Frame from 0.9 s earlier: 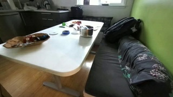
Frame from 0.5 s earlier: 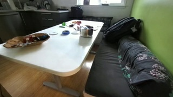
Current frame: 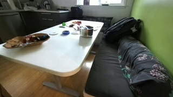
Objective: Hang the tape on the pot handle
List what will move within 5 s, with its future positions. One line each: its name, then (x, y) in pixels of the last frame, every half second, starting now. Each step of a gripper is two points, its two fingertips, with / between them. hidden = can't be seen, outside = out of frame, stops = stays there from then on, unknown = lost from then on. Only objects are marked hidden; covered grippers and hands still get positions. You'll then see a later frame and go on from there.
gripper: outside outside (38, 1)/outside (50, 15)/(40, 12) (57, 20)/(48, 17) (64, 20)/(56, 18) (68, 25)/(62, 25) (68, 26)/(63, 26) (70, 30)/(65, 29) (70, 34)/(68, 33) (69, 32)/(68, 31)

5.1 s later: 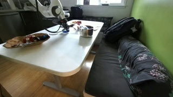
blue tape roll: (66, 31) (62, 26) (62, 22) (69, 21) (71, 23) (72, 23) (73, 24) (74, 25) (72, 25) (74, 25) (77, 27)
gripper: (68, 31)/(68, 31) (65, 25)/(64, 25) (65, 20)/(64, 20) (73, 18)/(73, 19) (73, 20)/(73, 20) (75, 18)/(74, 19) (76, 20)/(76, 21) (78, 19)/(77, 22) (75, 15)/(73, 22) (77, 12)/(75, 20) (80, 18)/(77, 25)

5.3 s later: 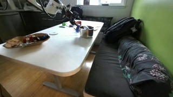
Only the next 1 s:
gripper: (81, 19)/(78, 25) (82, 17)/(78, 21) (77, 12)/(73, 14)

